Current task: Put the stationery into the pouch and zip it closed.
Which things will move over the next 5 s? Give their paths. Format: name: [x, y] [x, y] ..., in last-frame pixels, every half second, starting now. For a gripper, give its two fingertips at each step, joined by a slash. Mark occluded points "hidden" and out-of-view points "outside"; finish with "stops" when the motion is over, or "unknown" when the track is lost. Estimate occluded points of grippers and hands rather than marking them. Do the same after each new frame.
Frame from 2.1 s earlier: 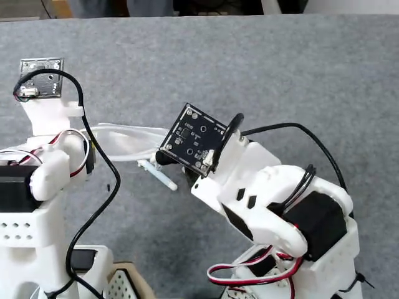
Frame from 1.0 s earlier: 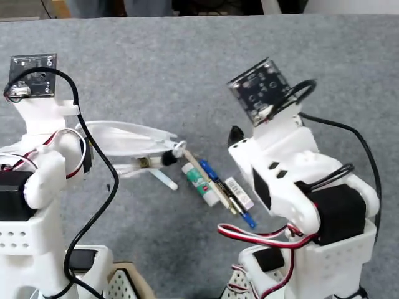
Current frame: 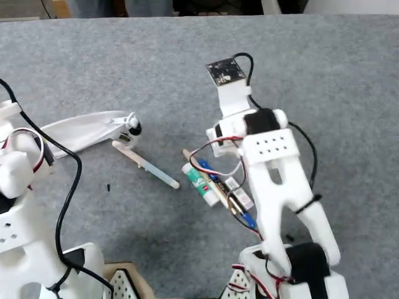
white mesh zipper pouch: [82, 134] [81, 133] [81, 133] [81, 133] [81, 133] [81, 133] [81, 134] [80, 136] [78, 138] [88, 128] [102, 126]
cream pen: [209, 182] [209, 182] [209, 183] [208, 185] [208, 186] [209, 184] [204, 150] [183, 112] [140, 99] [113, 94] [115, 85]
green and white glue stick: [201, 184] [201, 184] [200, 185] [196, 187] [193, 189] stops
left gripper: [37, 147]/[44, 145] [36, 146]/[43, 144] [36, 146]/[43, 144] [36, 146]/[43, 144] [36, 146]/[43, 144] [36, 146]/[43, 144] [36, 147]/[43, 144] [36, 150]/[43, 147] [36, 151]/[43, 149] [46, 139]/[53, 136] [59, 136]/[65, 133]
right gripper: [218, 143]/[237, 137] [187, 155]/[203, 147] [183, 156]/[198, 149] [186, 155]/[198, 150] [190, 154]/[197, 151] [190, 152]/[197, 149] [187, 114]/[195, 110] [167, 71]/[178, 65] [128, 57]/[140, 48] [104, 53]/[117, 42] [107, 43]/[122, 32]

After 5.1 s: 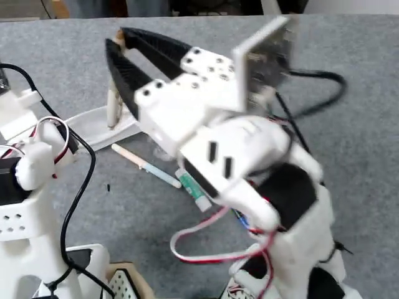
white mesh zipper pouch: [105, 127] [105, 128] [104, 126] [103, 126] [102, 126] [98, 125] [92, 123] stops
cream pen: [115, 83] [109, 90] [114, 104] [122, 118] hidden hidden hidden hidden hidden hidden hidden
left gripper: [60, 136]/[67, 134] [60, 136]/[67, 134] [60, 136]/[67, 134] [59, 136]/[66, 134] [57, 136]/[64, 134] [54, 137]/[61, 134] [48, 137]/[55, 135] stops
right gripper: [108, 40]/[123, 29] [94, 50]/[107, 40] [97, 70]/[108, 61] [110, 96]/[121, 87] [116, 98]/[131, 84] [136, 97]/[153, 85] [187, 129]/[205, 118] [204, 166]/[219, 158] [201, 171]/[216, 164] [200, 174]/[214, 167] [202, 172]/[212, 167]

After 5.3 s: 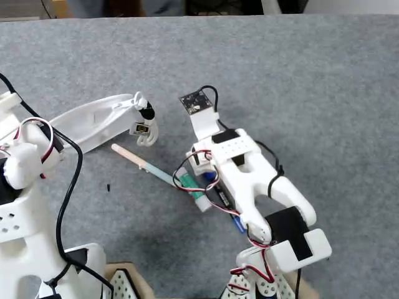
blue and black marker: [223, 197] [211, 166] [195, 146] [195, 147] [195, 147] [195, 148] [197, 149] [200, 142] [206, 112] [203, 96] [191, 127]
right gripper: [203, 171]/[211, 166] [196, 137]/[204, 133] [191, 110]/[200, 105] [190, 123]/[201, 118] [171, 121]/[186, 116] [170, 123]/[185, 116] [176, 123]/[185, 119] [181, 113]/[190, 110] [188, 77]/[199, 73] [182, 57]/[196, 49] [163, 85]/[180, 73]

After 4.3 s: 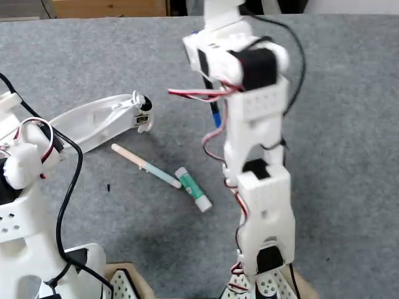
white mesh zipper pouch: [92, 123] [92, 123] [106, 130] [123, 138] [136, 144] [131, 142] [129, 143] [128, 145] [125, 146] [123, 147] [121, 145]
cream pen: hidden hidden hidden hidden [136, 148] [132, 146] [130, 147] hidden hidden hidden [125, 143]
blue and black marker: [207, 80] [198, 121] [175, 118] [150, 103] [130, 92] [132, 94] [140, 108] hidden hidden hidden [129, 144]
left gripper: [48, 137]/[55, 135] [48, 137]/[55, 135] [61, 139]/[68, 137] [76, 141]/[84, 140] [88, 143]/[96, 142] [84, 144]/[91, 143] [83, 145]/[90, 144] [82, 145]/[89, 144] [79, 145]/[87, 144] [77, 145]/[85, 144] [76, 145]/[83, 144]
right gripper: [189, 41]/[202, 35] [171, 81]/[187, 70] [151, 75]/[169, 63] [132, 58]/[150, 46] [115, 46]/[133, 33] [111, 50]/[127, 39] [122, 72]/[136, 62] [132, 101]/[146, 91] [136, 128]/[147, 118] [139, 154]/[149, 145] [155, 149]/[169, 137]

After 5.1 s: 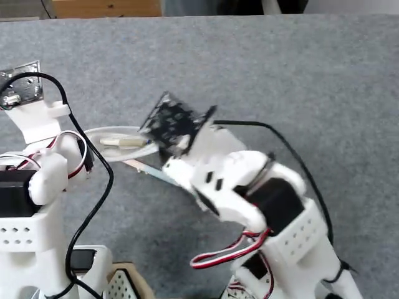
white mesh zipper pouch: [121, 144] [114, 141] [105, 138] [105, 138] [105, 138] [105, 138] [105, 138] [105, 135] [136, 142] [137, 139] [129, 134]
cream pen: [125, 143] [117, 141] [107, 141] [107, 141] [107, 141] [107, 141] [107, 141] [106, 141] [140, 140] [142, 135] [132, 131]
blue and black marker: [129, 144] [120, 143] [111, 141] [111, 141] [111, 141] [111, 141] [111, 141] hidden [150, 144] [142, 140] [133, 135]
green and white glue stick: [194, 189] [194, 189] [194, 189] [194, 189] [194, 189] [196, 187] [200, 178] [215, 139] [230, 119] [201, 105] [163, 92]
pink and light blue pen: [145, 168] [145, 168] [145, 168] [145, 168] [145, 168] [145, 168] [145, 168] [145, 168] [145, 167] [148, 161] [152, 156]
left gripper: [75, 145]/[83, 144] [66, 145]/[74, 143] [58, 145]/[65, 143] [58, 145]/[65, 143] [58, 145]/[65, 143] [58, 145]/[65, 143] [58, 145]/[65, 143] [58, 141]/[65, 140] [80, 148]/[88, 146] [83, 145]/[91, 143] [80, 139]/[87, 137]
right gripper: [158, 146]/[174, 134] [199, 151]/[216, 140] [194, 174]/[209, 163] [185, 176]/[200, 166] [176, 179]/[191, 169] [181, 175]/[191, 168] [185, 166]/[196, 159] [198, 118]/[212, 112] [207, 98]/[228, 87] [176, 85]/[199, 72] [138, 75]/[160, 60]

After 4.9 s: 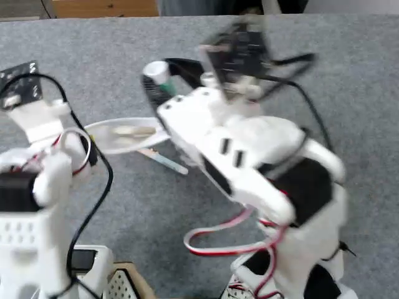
white mesh zipper pouch: [130, 135] [125, 131] [125, 130] [125, 127] [128, 129] [127, 129] [127, 129] [124, 128] stops
cream pen: [135, 131] [123, 133] [122, 133] stops
blue and black marker: [133, 135] hidden hidden hidden hidden hidden [128, 131] stops
green and white glue stick: [170, 93] [137, 87] [140, 100] [139, 94] [150, 100] [174, 118] [207, 124] [225, 142] [225, 149] [221, 145] [220, 143]
left gripper: [80, 140]/[87, 138] [79, 135]/[86, 133] [79, 135]/[86, 133] [79, 132]/[87, 130] [81, 131]/[88, 129] [80, 131]/[87, 129] [80, 131]/[87, 129] [76, 131]/[84, 129] stops
right gripper: [143, 76]/[166, 61] [114, 69]/[134, 55] [128, 75]/[148, 70] [124, 73]/[142, 65] [127, 83]/[144, 73] [148, 106]/[164, 94] [185, 111]/[201, 102] [210, 128]/[224, 122] [213, 134]/[226, 130] [208, 129]/[222, 125] [207, 128]/[222, 124]

